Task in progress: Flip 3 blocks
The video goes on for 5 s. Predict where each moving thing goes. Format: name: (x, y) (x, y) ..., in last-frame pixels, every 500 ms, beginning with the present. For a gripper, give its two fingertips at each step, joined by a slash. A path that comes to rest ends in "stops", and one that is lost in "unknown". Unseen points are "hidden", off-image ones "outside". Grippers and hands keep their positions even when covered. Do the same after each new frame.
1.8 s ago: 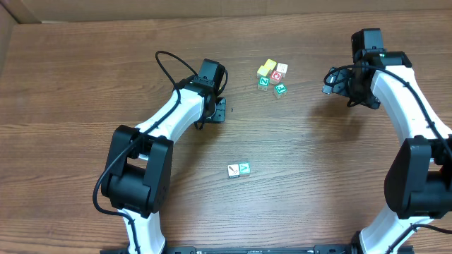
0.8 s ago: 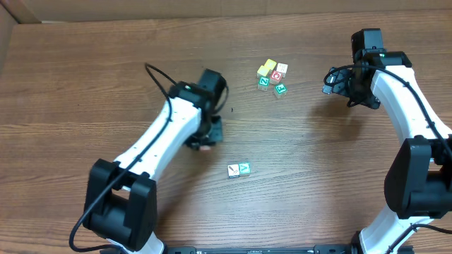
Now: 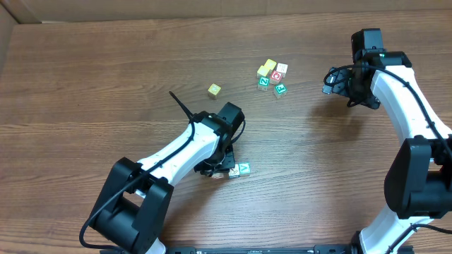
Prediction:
robot's left gripper: (211, 171)/(220, 170) (205, 167)/(207, 167) (203, 177)/(203, 177) (205, 172)/(205, 172) (207, 170)/(207, 170) (213, 169)/(213, 169) (215, 170)/(215, 170) (202, 163)/(202, 163) (185, 152)/(213, 146) (183, 150)/(215, 144) (188, 138)/(220, 131)

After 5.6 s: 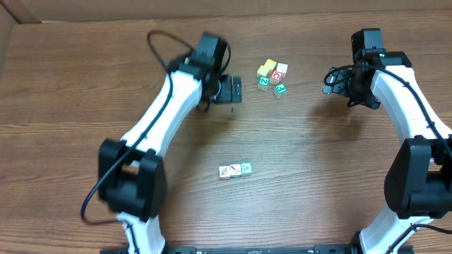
robot's left gripper: (204, 96)/(236, 94) (203, 89)/(230, 96) (207, 83)/(222, 88) (208, 85)/(221, 90) (211, 86)/(222, 91) (210, 89)/(220, 94) (211, 92)/(218, 95) (206, 90)/(222, 94) (211, 91)/(220, 93) (210, 90)/(219, 93) (210, 86)/(219, 89)

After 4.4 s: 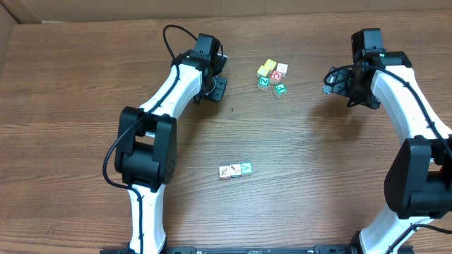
robot's left gripper: (210, 91)/(219, 94) (209, 87)/(220, 90) (209, 90)/(220, 93) (211, 92)/(219, 94) (212, 92)/(218, 94) (211, 94)/(217, 96) (208, 98)/(213, 99) (207, 97)/(213, 98) (209, 95)/(215, 96) (199, 87)/(221, 88) (182, 87)/(218, 85)

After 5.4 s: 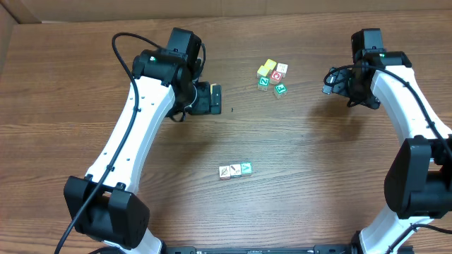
robot's left gripper: (183, 112)/(217, 109) (202, 134)/(202, 134) (207, 138)/(207, 138) (204, 143)/(205, 143) (190, 158)/(190, 158) (198, 166)/(198, 166) (205, 169)/(205, 169) (208, 168)/(209, 168) (212, 167)/(213, 167) (209, 176)/(209, 176) (210, 175)/(210, 175)
robot's right gripper: (329, 89)/(362, 100) (328, 70)/(360, 81) (308, 90)/(333, 102) (291, 128)/(291, 128) (270, 149)/(270, 149) (262, 156)/(262, 156) (265, 158)/(265, 158) (266, 159)/(266, 159) (263, 161)/(263, 161) (261, 166)/(261, 166) (254, 171)/(254, 171)

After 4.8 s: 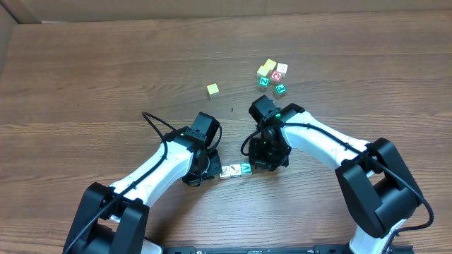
green V block: (246, 169) (246, 169) (246, 169) (246, 169) (246, 169) (246, 169) (246, 170) (245, 170) (245, 171) (242, 175) (239, 178)
robot's left gripper: (210, 175)/(210, 175) (210, 175)/(210, 175) (212, 175)/(212, 175) (213, 175)/(213, 175) (214, 172)/(214, 172) (214, 172)/(214, 172) (214, 172)/(214, 172) (215, 170)/(215, 170) (215, 167)/(215, 167) (213, 164)/(213, 164) (213, 161)/(213, 161)
robot's right gripper: (257, 169)/(257, 169) (254, 171)/(254, 171) (254, 171)/(254, 171) (254, 171)/(254, 171) (254, 170)/(254, 170) (254, 170)/(254, 170) (253, 171)/(253, 171) (253, 171)/(253, 171) (253, 172)/(253, 172) (248, 180)/(248, 180) (246, 185)/(246, 185)

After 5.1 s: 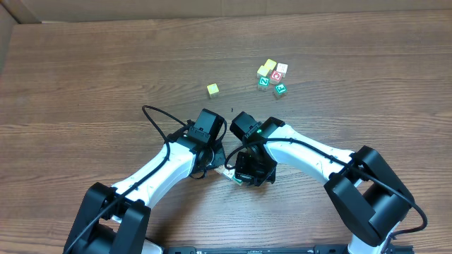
green V block: (238, 179) (239, 178) (239, 178) (239, 178) (239, 178) (239, 178) (239, 178) (238, 179) (236, 180) (234, 182) (230, 185)
robot's left gripper: (213, 161)/(213, 161) (202, 160)/(203, 160) (199, 171)/(199, 170) (208, 170)/(208, 170) (213, 174)/(213, 174) (217, 177)/(217, 177) (205, 172)/(205, 172) (206, 158)/(206, 158) (216, 161)/(216, 161) (215, 161)/(215, 161) (216, 156)/(216, 156)
robot's right gripper: (246, 185)/(246, 185) (251, 186)/(251, 187) (249, 173)/(249, 173) (251, 174)/(251, 174) (251, 172)/(251, 172) (252, 174)/(252, 174) (252, 178)/(252, 178) (248, 183)/(248, 183) (247, 181)/(247, 181) (245, 183)/(245, 183) (239, 190)/(239, 190)

